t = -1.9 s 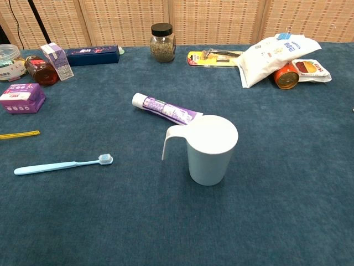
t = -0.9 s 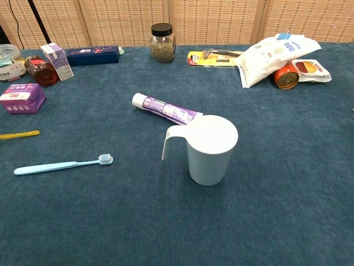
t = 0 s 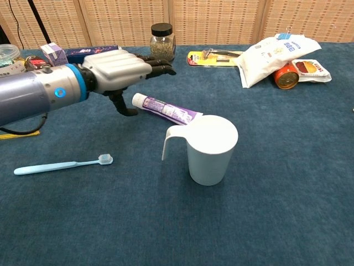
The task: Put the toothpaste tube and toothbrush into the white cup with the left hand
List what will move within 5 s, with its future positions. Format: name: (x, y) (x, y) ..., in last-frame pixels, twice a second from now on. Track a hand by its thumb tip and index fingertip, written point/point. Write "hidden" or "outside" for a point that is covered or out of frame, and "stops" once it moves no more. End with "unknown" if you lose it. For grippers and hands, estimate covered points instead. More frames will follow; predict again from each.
purple toothpaste tube: (168, 111) (168, 111) (164, 110) (160, 96) (153, 60) (161, 47) (197, 71) (222, 96) (226, 111) (225, 119) (224, 133)
left robot hand: (137, 113)/(175, 74) (162, 122)/(190, 99) (159, 116)/(171, 105) (155, 102)/(165, 90) (149, 71)/(156, 51) (157, 59)/(164, 38) (193, 85)/(200, 59) (220, 110)/(226, 82) (224, 122)/(230, 94) (224, 129)/(229, 100) (224, 131)/(239, 102)

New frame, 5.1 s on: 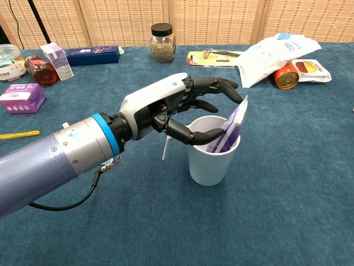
left robot hand: (224, 131)/(242, 102) (216, 116)/(237, 71) (150, 79)/(170, 35) (82, 124)/(102, 99) (67, 151)/(84, 130) (61, 165)/(76, 144) (57, 171)/(70, 152) (62, 171)/(74, 155) (70, 170)/(78, 158) (69, 168)/(77, 160) (69, 167)/(75, 162)

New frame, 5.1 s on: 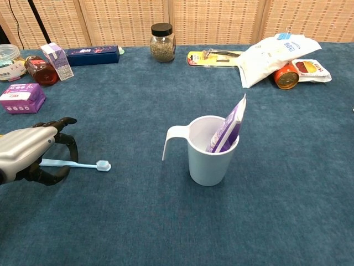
light blue toothbrush: (64, 163) (65, 160) (68, 152) (80, 121) (99, 61) (140, 52) (196, 67) (219, 76) (220, 108) (213, 145) (213, 145)
left robot hand: (69, 167)/(75, 162) (69, 163)/(75, 161) (70, 155)/(77, 152) (77, 126)/(85, 122) (91, 75)/(102, 69) (135, 66)/(147, 60) (189, 83)/(201, 76) (212, 89)/(224, 84) (215, 93)/(227, 73) (187, 84)/(200, 37) (147, 75)/(163, 18)

